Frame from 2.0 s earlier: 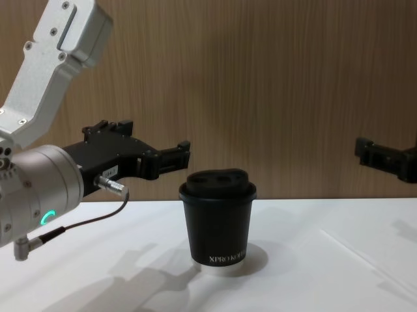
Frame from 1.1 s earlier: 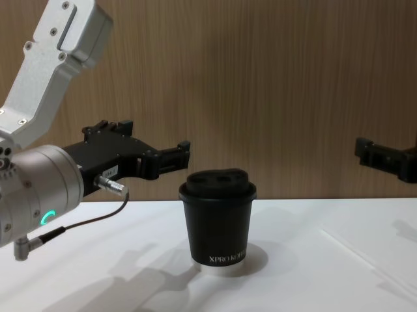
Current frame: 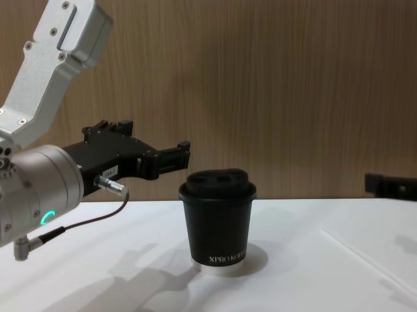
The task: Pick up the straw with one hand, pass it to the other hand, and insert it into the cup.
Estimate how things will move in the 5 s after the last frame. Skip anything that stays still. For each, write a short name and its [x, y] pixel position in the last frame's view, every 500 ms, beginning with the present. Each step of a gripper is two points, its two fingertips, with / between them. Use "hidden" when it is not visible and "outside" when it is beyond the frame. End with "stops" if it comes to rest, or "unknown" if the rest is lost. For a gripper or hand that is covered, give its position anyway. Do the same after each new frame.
right gripper: [369, 183]/[416, 170] [383, 225]/[416, 211] [389, 257]/[416, 242] [385, 271]/[416, 257] [383, 281]/[416, 267] [384, 283]/[416, 270] [385, 286]/[416, 272] [390, 287]/[416, 275] [399, 287]/[416, 278] [408, 287]/[416, 281] [416, 289]/[416, 286]

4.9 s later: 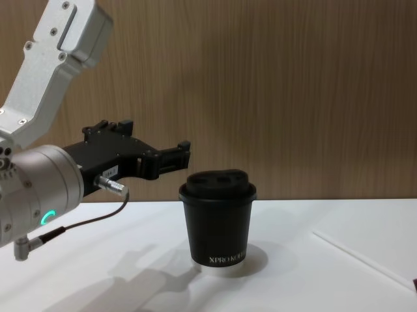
white straw: [370, 263] [373, 259] [376, 196] [354, 134] [333, 71] [308, 16] [278, 9] [264, 3] [261, 2] stops
left gripper: [127, 126]/[185, 148] [127, 126]/[185, 148] [127, 126]/[185, 148] [127, 126]/[185, 148] [127, 126]/[185, 148] [127, 126]/[185, 148] [127, 126]/[185, 148] [127, 126]/[185, 148] [131, 115]/[188, 132] [126, 94]/[180, 100] [112, 62]/[158, 60]
right gripper: [416, 289]/[416, 286] outside outside outside outside [330, 37]/[335, 42] [291, 18]/[296, 24] [271, 6]/[276, 12] [267, 3]/[272, 10] [263, 1]/[269, 7] [263, 1]/[268, 6]

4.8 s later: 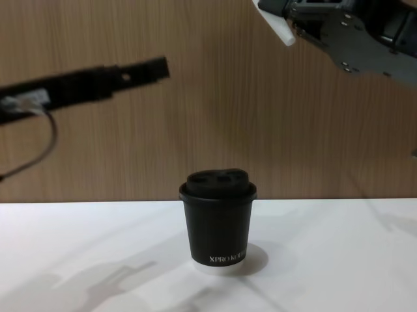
left gripper: [115, 73]/[164, 67] [107, 45]/[150, 49] [100, 17]/[136, 32] [109, 0]/[137, 16] [140, 0]/[163, 5] [164, 0]/[182, 0] [186, 0]/[202, 0] [202, 0]/[217, 0] outside outside outside

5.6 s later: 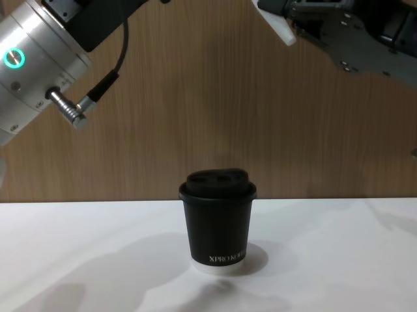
white straw: [259, 1] [254, 1] [238, 7] [225, 25] [213, 47] [206, 60] [203, 66] [202, 70] [202, 75] [201, 79] [204, 82]
left gripper: outside outside [212, 0]/[218, 0] [217, 0]/[224, 0] [219, 12]/[226, 11] [217, 28]/[224, 28] [213, 45]/[220, 46] [211, 52]/[218, 54] [210, 58]/[217, 59] [209, 63]/[215, 65] [211, 67]/[217, 69]
right gripper: [263, 1]/[268, 6] [266, 0]/[266, 10] [275, 0]/[268, 19] [279, 0]/[269, 22] stops

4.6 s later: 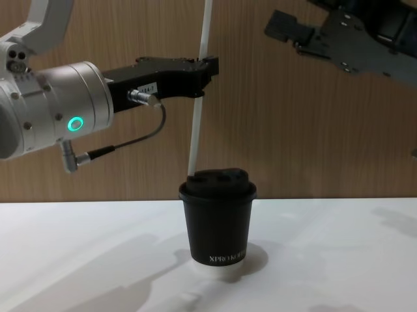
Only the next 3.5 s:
white straw: [201, 80] [204, 82] [207, 84] [209, 86] [204, 139] [200, 157] [198, 163] [195, 169]
left gripper: [208, 64]/[215, 66] [211, 68]/[218, 69] [214, 71]/[221, 72] [216, 72]/[224, 73] [211, 77]/[229, 81] [199, 56]/[227, 59] [186, 28]/[221, 29] [173, 0]/[216, 0]
right gripper: [279, 0]/[270, 23] [279, 0]/[270, 23] [279, 0]/[270, 23] [279, 0]/[270, 23] [279, 0]/[270, 23] [272, 1]/[274, 28] [263, 1]/[280, 35] [253, 2]/[285, 42]

